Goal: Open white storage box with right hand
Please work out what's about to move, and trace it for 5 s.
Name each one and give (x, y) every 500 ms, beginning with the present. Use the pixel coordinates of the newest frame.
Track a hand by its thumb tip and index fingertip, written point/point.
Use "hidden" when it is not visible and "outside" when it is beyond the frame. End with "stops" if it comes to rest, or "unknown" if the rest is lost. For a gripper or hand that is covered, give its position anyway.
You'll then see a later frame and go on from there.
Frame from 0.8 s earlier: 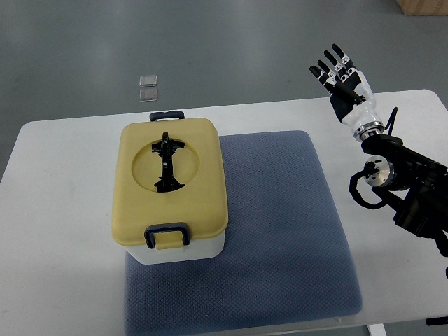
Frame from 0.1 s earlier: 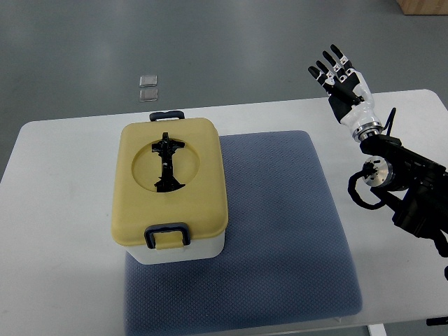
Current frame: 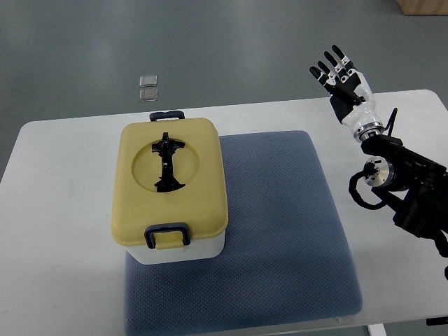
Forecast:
yellow lid with black handle: (170, 180) (170, 180) (170, 180) (170, 180) (170, 180) (170, 180) (170, 180) (170, 180) (170, 180) (168, 175) (174, 145)
white and black robot hand: (323, 81)/(334, 46) (325, 78)/(338, 43) (282, 61)/(301, 24) (217, 74)/(192, 12) (179, 125)/(112, 94) (178, 166)/(104, 160) (186, 165)/(135, 164) (176, 169)/(146, 174) (176, 165)/(151, 172) (174, 156)/(153, 165) (177, 124)/(154, 130)

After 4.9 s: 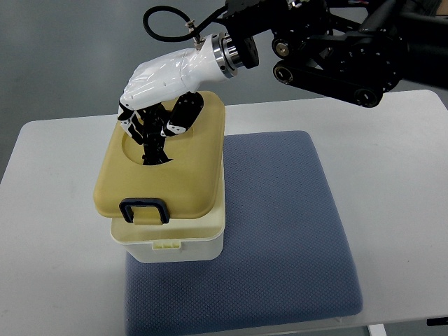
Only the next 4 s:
yellow lid with black handle: (161, 155) (228, 105) (282, 100) (298, 125) (288, 150) (277, 168) stops
white and black robot hand: (163, 134)/(140, 141) (237, 82)/(215, 81) (294, 79)/(274, 74) (310, 108)/(292, 103) (298, 135)/(277, 126) (284, 152)/(258, 131) (282, 126)/(261, 78) (283, 70)/(293, 22) (295, 68)/(314, 36)

